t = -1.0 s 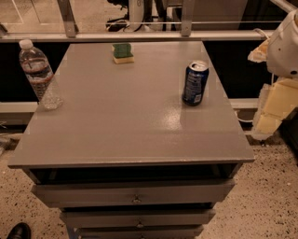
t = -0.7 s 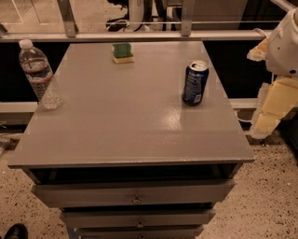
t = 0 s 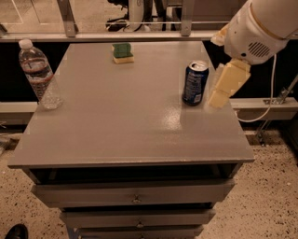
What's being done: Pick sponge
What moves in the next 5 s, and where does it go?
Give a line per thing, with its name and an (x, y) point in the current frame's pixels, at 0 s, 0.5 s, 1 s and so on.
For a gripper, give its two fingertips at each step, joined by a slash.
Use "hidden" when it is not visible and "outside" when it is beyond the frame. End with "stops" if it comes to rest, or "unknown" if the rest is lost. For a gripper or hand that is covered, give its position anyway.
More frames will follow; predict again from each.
green and yellow sponge: (123, 53) (123, 53) (123, 53) (123, 53) (123, 53) (123, 53) (123, 53) (123, 53) (122, 53) (123, 47) (126, 36)
robot gripper with yellow fingers: (210, 110)/(212, 41) (179, 100)/(189, 38) (148, 91)/(166, 35) (124, 81)/(147, 34) (114, 70)/(137, 36) (112, 67)/(134, 39) (108, 64)/(128, 41) (109, 63)/(125, 43) (113, 62)/(121, 46) (116, 54)/(121, 41) (122, 44)/(127, 31)

